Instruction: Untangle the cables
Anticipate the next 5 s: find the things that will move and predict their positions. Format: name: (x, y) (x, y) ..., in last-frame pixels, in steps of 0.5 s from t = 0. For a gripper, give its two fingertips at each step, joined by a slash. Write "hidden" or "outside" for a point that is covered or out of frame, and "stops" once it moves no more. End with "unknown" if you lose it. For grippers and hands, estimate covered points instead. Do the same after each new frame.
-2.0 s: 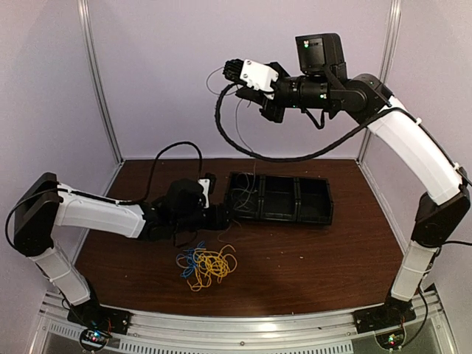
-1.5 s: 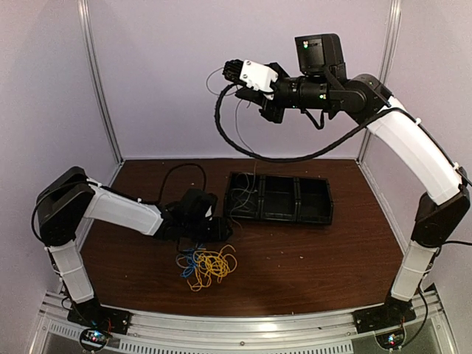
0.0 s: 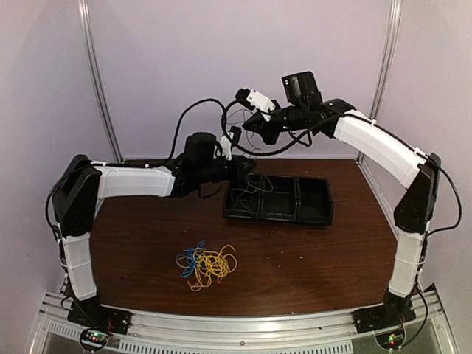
black three-compartment bin: (279, 198) (279, 198) (279, 198) (279, 198) (275, 198) (274, 198) (274, 198) (274, 199) (280, 211) (285, 223) (286, 226)
gray cable: (246, 176) (246, 178) (247, 179) (248, 178) (243, 182) (243, 187) (244, 188) (245, 190) (248, 202) (252, 213) (252, 221)
left gripper: (256, 162)/(256, 164) (255, 169)/(255, 171) (255, 173)/(255, 176) (261, 173)/(258, 181) (250, 187)/(248, 196) (242, 176)/(241, 185) (233, 178)/(233, 184) (231, 188)/(231, 191) (231, 199)/(231, 203) (231, 211)/(231, 214) (215, 210)/(215, 213)
right gripper: (243, 125)/(243, 127) (238, 133)/(238, 135) (235, 137)/(235, 139) (235, 130)/(235, 132) (230, 143)/(230, 146) (233, 152)/(233, 155) (238, 155)/(238, 158) (239, 160)/(239, 162) (241, 174)/(241, 176) (243, 187)/(244, 190) (247, 210)/(249, 212)

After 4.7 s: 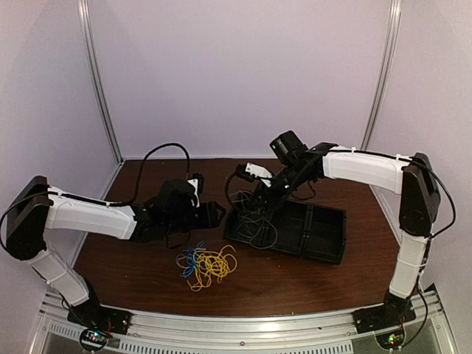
left gripper: (226, 210)/(226, 213) (205, 210)/(205, 212) (203, 213)/(203, 215) (204, 217)/(204, 219) (208, 222)/(208, 224) (210, 224)/(210, 227) (211, 225)/(211, 227) (212, 226)/(212, 228) (211, 224)/(211, 226) (205, 223)/(205, 225) (189, 230)/(189, 232)
right gripper: (248, 204)/(249, 206) (246, 215)/(249, 216) (249, 209)/(256, 215) (265, 219)/(272, 225) (274, 226)/(279, 229) (273, 224)/(276, 226) (272, 225)/(274, 226) (255, 199)/(256, 202) (252, 206)/(254, 208) (253, 207)/(256, 211) (245, 212)/(252, 219)

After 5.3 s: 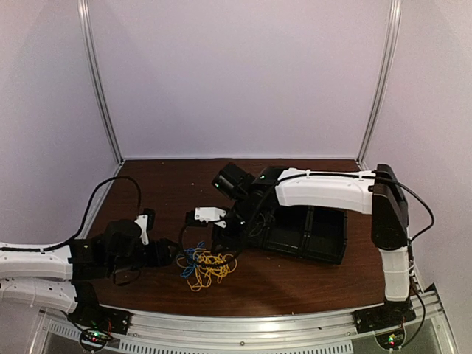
short yellow cable: (210, 264) (210, 264) (203, 250) (195, 200) (207, 146) (272, 102) (372, 125) (276, 160) (293, 162) (298, 154) (300, 176)
yellow cable with markings: (205, 265) (205, 265) (200, 258) (192, 236) (191, 233) (183, 227) (158, 224) (153, 227) stops
long yellow cable: (213, 266) (213, 266) (208, 257) (206, 224) (205, 219) (196, 227) (174, 222) (171, 224) stops
blue cable: (192, 260) (192, 260) (188, 259) (187, 254) (187, 254) (180, 249) (156, 243) stops
left gripper: (179, 246)/(179, 249) (175, 245)/(175, 247) (182, 239)/(182, 241) (205, 216)/(205, 218) (206, 233)/(205, 236) (184, 230)/(184, 233) (166, 212)/(166, 215) (172, 203)/(172, 205) (162, 200)/(162, 202) stops
right gripper: (212, 246)/(221, 252) (198, 251)/(205, 254) (192, 228)/(194, 229) (188, 156)/(189, 158) (222, 67)/(222, 69) (325, 0)/(324, 0) (354, 23)/(353, 24) (307, 85)/(307, 87) (301, 89)/(301, 91) (310, 75)/(310, 77) (306, 100)/(306, 102)

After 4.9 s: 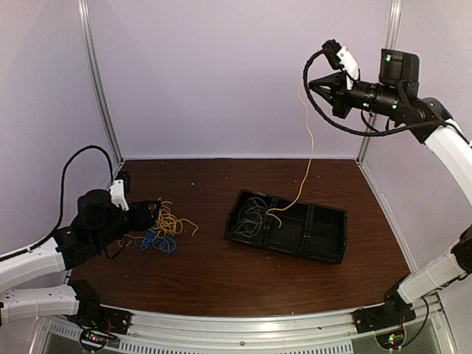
short yellow cable: (299, 167) (303, 202) (294, 217) (290, 220) (287, 224) stops
yellow cable with markings: (153, 226) (153, 226) (153, 226) (153, 226) (153, 226) (153, 226) (153, 226) (153, 226) (153, 224) (162, 122) (150, 145)
long yellow cable: (170, 222) (170, 222) (170, 222) (170, 222) (170, 222) (170, 222) (170, 222) (170, 222) (170, 222) (201, 150) (172, 193)
blue cable: (158, 240) (158, 240) (158, 240) (158, 240) (158, 240) (158, 240) (158, 240) (158, 240) (158, 240) (203, 180) (182, 220)
left gripper: (161, 201)/(161, 204) (161, 201)/(161, 204) (159, 201)/(159, 204) (157, 203)/(157, 205) (156, 204)/(156, 206) (155, 206)/(155, 209) (163, 214)/(162, 220) (166, 198)/(166, 202) (162, 200)/(161, 203) (127, 84)/(127, 86) (129, 97)/(129, 100)
right gripper: (308, 83)/(308, 86) (300, 146)/(300, 148) (286, 192)/(287, 194) (293, 218)/(294, 220) (295, 225)/(297, 228) (290, 217)/(294, 224) (288, 188)/(295, 208) (269, 204)/(277, 221) (271, 206)/(280, 223) (247, 174)/(246, 191) (214, 167)/(213, 190)

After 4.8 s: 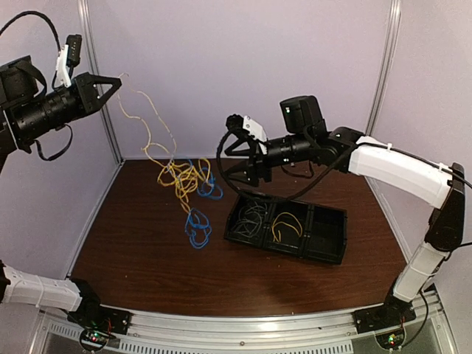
black three-compartment bin: (286, 226) (286, 226) (286, 226) (286, 226) (286, 226) (286, 226) (286, 226) (286, 226) (286, 226) (293, 226) (296, 226)
yellow cable with markings: (150, 130) (148, 175) (145, 157) (142, 139) (153, 134) (165, 161) (170, 167) (156, 138) (140, 104) (161, 96) (170, 96)
long yellow cable: (184, 179) (147, 221) (142, 211) (138, 202) (167, 201) (179, 218) (185, 229) (187, 238) (188, 247) stops
blue cable: (201, 209) (144, 242) (151, 230) (159, 217) (174, 229) (182, 241) (189, 254) (187, 254) (183, 252) stops
left gripper: (121, 80)/(121, 83) (145, 132)/(145, 135) (137, 108)/(137, 110) (128, 82)/(128, 85) (136, 80)/(136, 82) (154, 114)/(154, 116) (159, 118)/(159, 121) (137, 73)/(137, 76) (111, 22)/(111, 24) (137, 8)/(137, 11) (148, 10)/(148, 12)
right gripper: (225, 152)/(225, 174) (191, 198)/(188, 222) (187, 211)/(186, 225) (184, 225)/(184, 228) (209, 199)/(209, 210) (207, 192)/(204, 207) (186, 175)/(184, 188) (184, 203)/(184, 212) (184, 239)/(186, 243) (187, 210)/(186, 222) (181, 200)/(180, 210)

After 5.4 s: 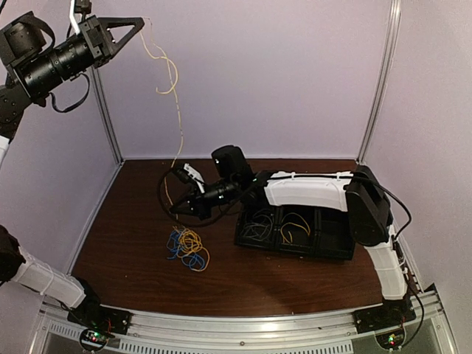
yellow cable with markings: (169, 101) (171, 129) (172, 134) (206, 151) (260, 171) (295, 184) (298, 184) (294, 178) (295, 184) (294, 184) (265, 174)
long yellow cable: (190, 244) (192, 237) (199, 247) stops
blue cable: (184, 251) (181, 248) (179, 260) stops
left gripper: (144, 21)/(144, 23) (135, 91)/(135, 94) (139, 134)/(139, 136) (168, 154)/(168, 156) (228, 167)/(228, 169) (272, 179)/(272, 181) (273, 177)/(273, 179) (263, 170)/(263, 172) (264, 167)/(264, 169) (263, 154)/(263, 156) (235, 124)/(235, 126)
right gripper: (170, 209)/(170, 211) (165, 168)/(165, 171) (172, 137)/(172, 140) (217, 170)/(217, 172) (269, 197)/(269, 199) (296, 211)/(297, 213) (302, 214)/(304, 218) (305, 212)/(307, 219) (313, 221)/(316, 230) (321, 226)/(326, 233) (319, 223)/(324, 231)

